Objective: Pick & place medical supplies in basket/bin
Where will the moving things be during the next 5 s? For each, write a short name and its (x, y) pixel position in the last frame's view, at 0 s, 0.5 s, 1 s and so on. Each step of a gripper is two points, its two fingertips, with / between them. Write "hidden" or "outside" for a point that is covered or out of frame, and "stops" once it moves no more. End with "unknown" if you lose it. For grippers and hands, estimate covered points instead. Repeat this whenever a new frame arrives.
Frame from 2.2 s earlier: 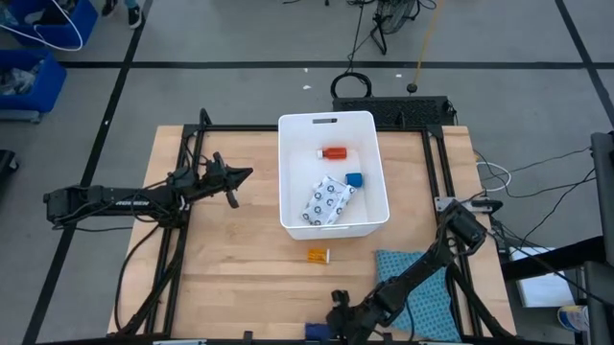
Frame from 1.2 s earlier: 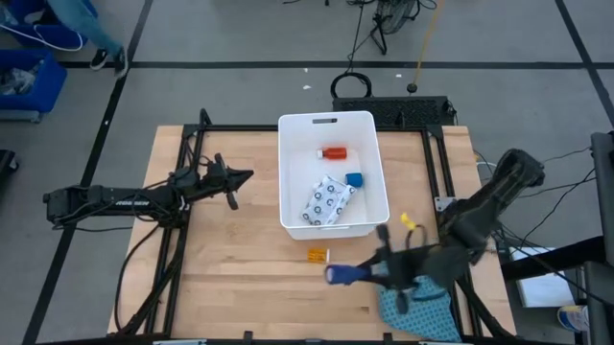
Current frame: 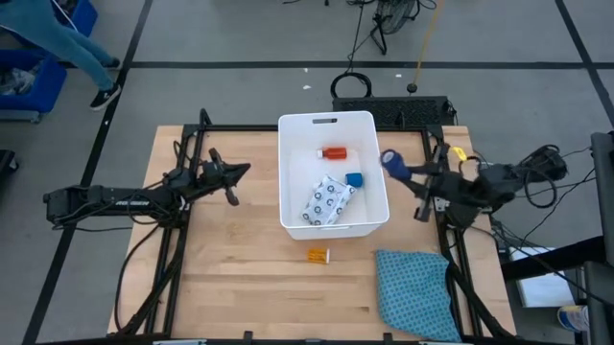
navy bandage roll: (395, 166) (341, 145) (319, 145) (319, 156) (318, 167) (317, 178) (320, 173) stops
robot's right gripper: (396, 175)/(397, 169) (350, 154)/(351, 150) (326, 149)/(326, 145) (322, 170)/(321, 166) (328, 186)/(327, 183) (326, 182)/(323, 173) (328, 176)/(326, 162) (365, 156)/(365, 155) (398, 184)/(398, 184) (392, 186)/(392, 186) (395, 190)/(395, 190)

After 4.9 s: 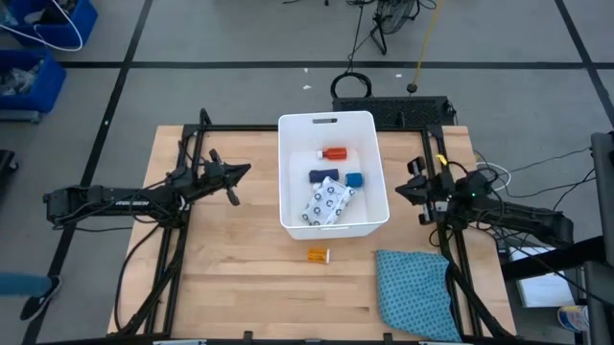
orange pill bottle with white cap: (319, 256) (319, 256) (319, 256) (319, 256) (319, 256) (319, 256) (319, 256) (320, 256) (309, 248) (290, 236) (271, 224)
robot's left gripper: (251, 165)/(251, 165) (264, 187)/(264, 187) (275, 235)/(275, 235) (310, 263)/(310, 263) (325, 261)/(324, 272) (323, 254)/(321, 274) (322, 252)/(320, 271) (323, 250)/(321, 267) (323, 258)/(321, 269) (317, 265)/(313, 277) (279, 227)/(277, 240)

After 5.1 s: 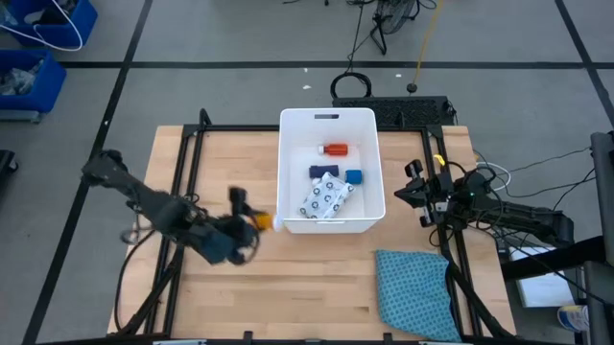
orange pill bottle with white cap: (268, 221) (248, 183) (248, 151) (300, 137) (346, 160) (351, 180) (347, 195) (349, 207) (354, 216) stops
robot's left gripper: (270, 214)/(269, 227) (241, 172)/(245, 184) (243, 148)/(249, 158) (292, 127)/(297, 139) (350, 158)/(349, 169) (350, 177)/(349, 187) (344, 195)/(340, 205) (344, 193)/(340, 207) (348, 190)/(342, 209) (342, 164)/(335, 186) (276, 153)/(276, 154)

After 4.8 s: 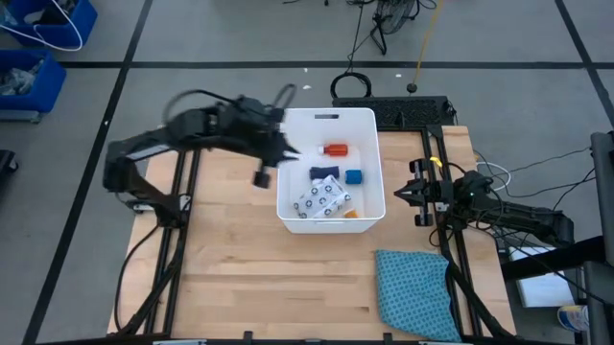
robot's left gripper: (301, 152)/(300, 158) (262, 162)/(262, 162) (240, 173)/(240, 174) (237, 190)/(237, 190) (241, 194)/(241, 194) stops

